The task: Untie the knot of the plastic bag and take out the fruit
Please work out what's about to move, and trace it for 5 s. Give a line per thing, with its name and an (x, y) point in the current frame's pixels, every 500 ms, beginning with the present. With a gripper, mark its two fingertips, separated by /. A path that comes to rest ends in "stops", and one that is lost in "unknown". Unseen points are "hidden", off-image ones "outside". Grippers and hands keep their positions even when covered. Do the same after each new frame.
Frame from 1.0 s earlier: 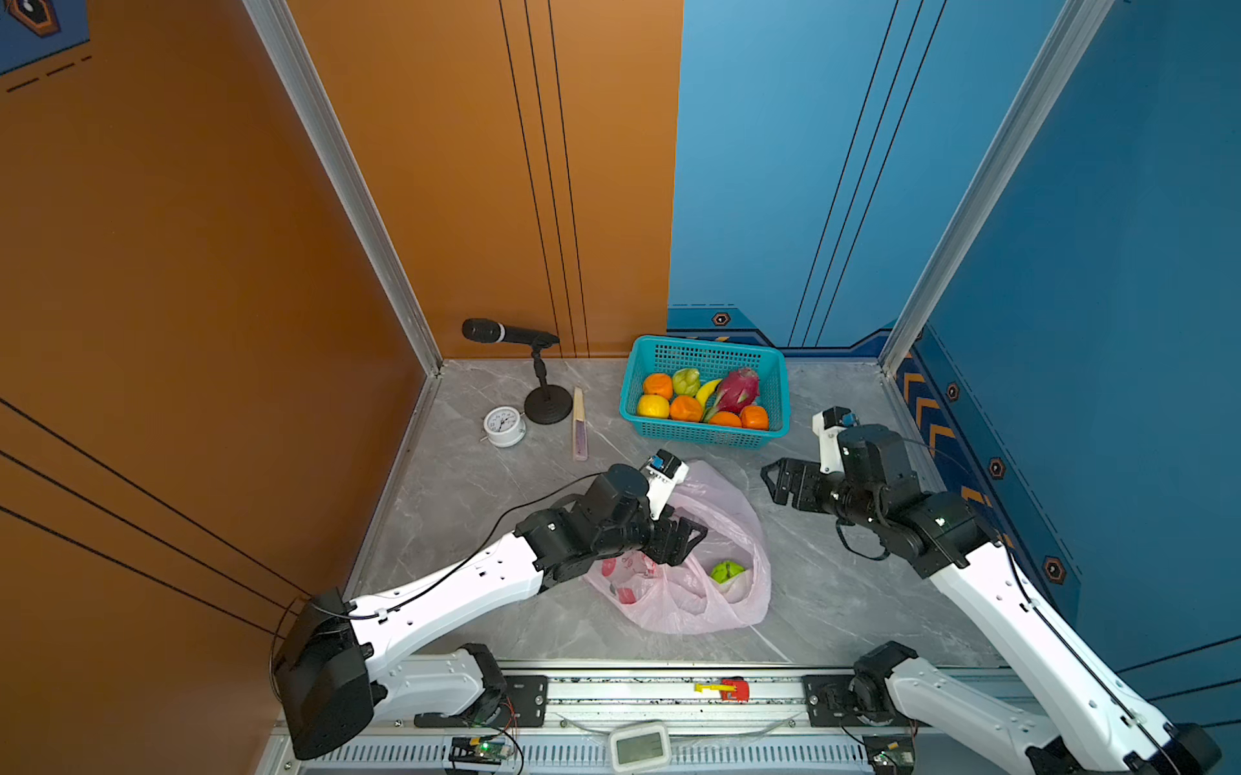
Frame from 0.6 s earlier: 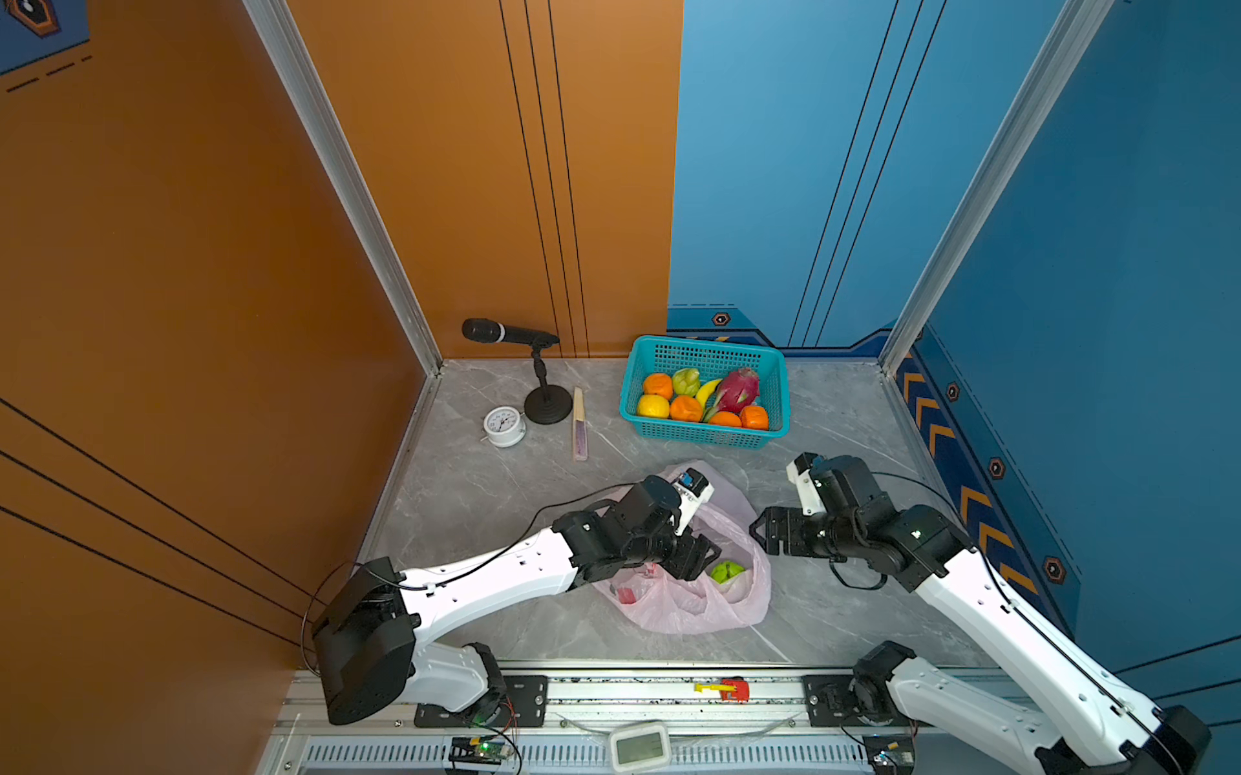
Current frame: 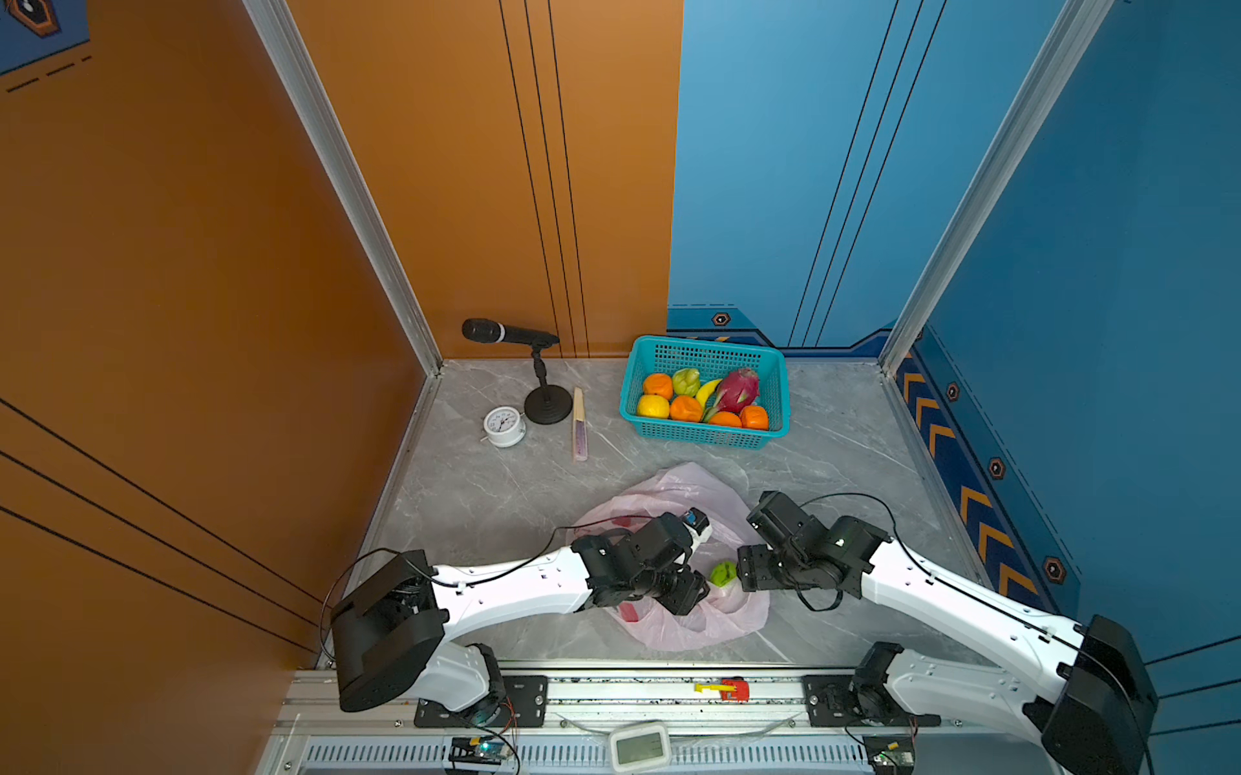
green fruit: (723, 573) (725, 568) (726, 562) (727, 558) (729, 557) (731, 556) (738, 559) (740, 553) (740, 545) (740, 538) (739, 532)
robot's left gripper: (686, 576)/(708, 593) (693, 559)/(717, 579) (704, 550)/(729, 572) (705, 536)/(734, 573) (708, 545)/(729, 573) (716, 545)/(735, 572) (726, 546)/(742, 579) (730, 533)/(745, 569) (730, 521)/(747, 556) (731, 512)/(749, 546) (731, 511)/(749, 546)
robot's right gripper: (739, 572)/(783, 570) (744, 579)/(773, 578) (751, 590)/(768, 589) (748, 587)/(765, 586) (749, 586)/(766, 586) (754, 575)/(772, 578) (759, 562)/(776, 569) (751, 555)/(781, 567) (764, 522)/(797, 538) (735, 511)/(759, 526) (732, 518)/(747, 527)

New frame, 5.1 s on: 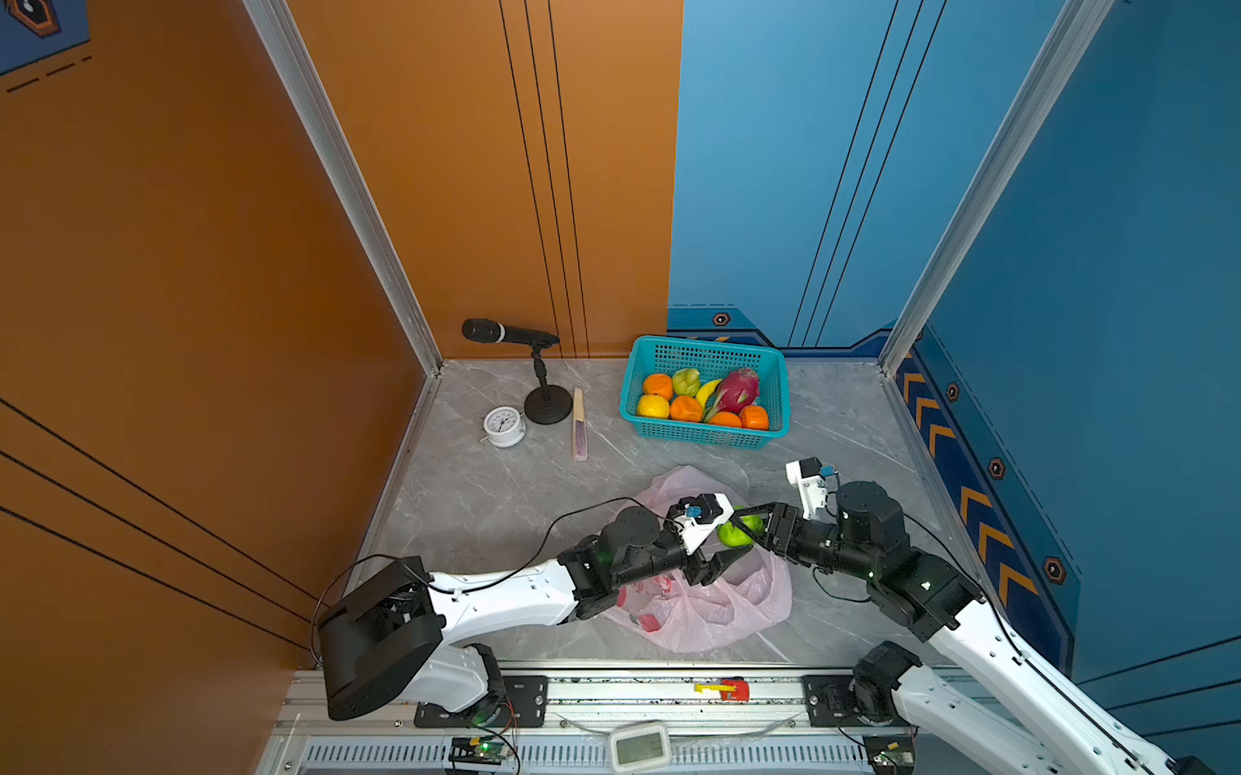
green fruit: (739, 531) (723, 471) (704, 416) (703, 391) stops
robot's left gripper: (728, 508)/(749, 547) (683, 490)/(718, 539) (628, 481)/(669, 523) (611, 489)/(652, 530) (610, 490)/(651, 528) (597, 485)/(641, 516) (570, 494)/(616, 513) (518, 478)/(568, 482) (493, 480)/(542, 481) (494, 469)/(540, 473) (491, 468)/(536, 468)
robot's right gripper: (733, 516)/(748, 525) (728, 461)/(748, 468) (699, 405)/(723, 409) (694, 378)/(717, 383) (695, 378)/(717, 383) (688, 374)/(716, 381) (722, 352)/(761, 360) (818, 421)/(862, 438) (811, 472)/(859, 481) (806, 467)/(855, 473) (807, 464)/(856, 470)

